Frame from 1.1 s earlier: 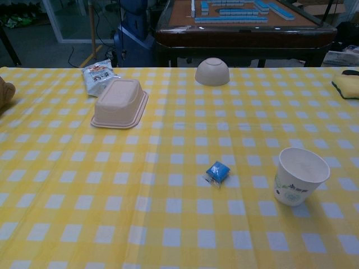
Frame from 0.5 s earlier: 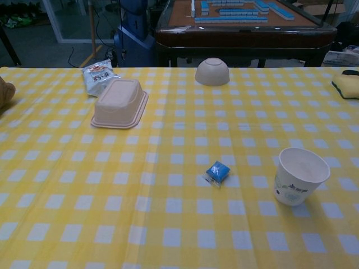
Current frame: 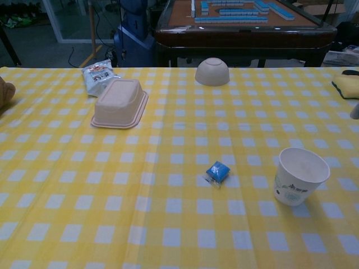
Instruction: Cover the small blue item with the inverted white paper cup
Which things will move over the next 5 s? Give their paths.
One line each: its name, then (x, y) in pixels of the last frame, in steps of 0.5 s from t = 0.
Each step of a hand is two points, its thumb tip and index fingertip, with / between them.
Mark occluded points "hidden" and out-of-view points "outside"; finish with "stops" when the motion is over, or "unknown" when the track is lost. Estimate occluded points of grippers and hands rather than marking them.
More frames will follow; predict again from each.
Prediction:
white paper cup: (300, 176) (300, 176) (299, 176) (299, 174) (302, 170) (296, 143) (291, 136) (291, 146) (294, 151) stops
robot hand: (358, 158)/(352, 117) (354, 172)/(309, 127) (331, 185)/(277, 140) (310, 188)/(266, 150) (309, 182)/(292, 157) (307, 147)/(299, 127) (301, 137)/(295, 121) (307, 136)/(283, 91) (316, 137)/(285, 91) (306, 150)/(274, 114) (292, 161)/(265, 130)

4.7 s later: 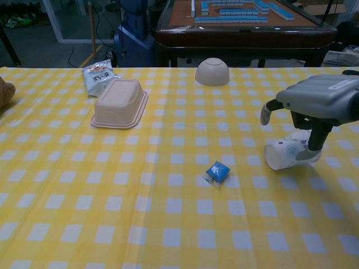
white paper cup: (293, 150) (293, 150) (295, 152) (277, 144) (253, 135) (235, 140) (221, 152) (216, 158) (217, 160) stops
robot hand: (296, 158)/(264, 124) (290, 163)/(266, 134) (288, 166)/(271, 144) (268, 157)/(257, 136) (247, 143)/(238, 119) (234, 146)/(227, 120) (222, 155)/(217, 130) (216, 163)/(212, 138) (225, 164)/(211, 118) (242, 154)/(234, 130) (338, 127)/(332, 105)

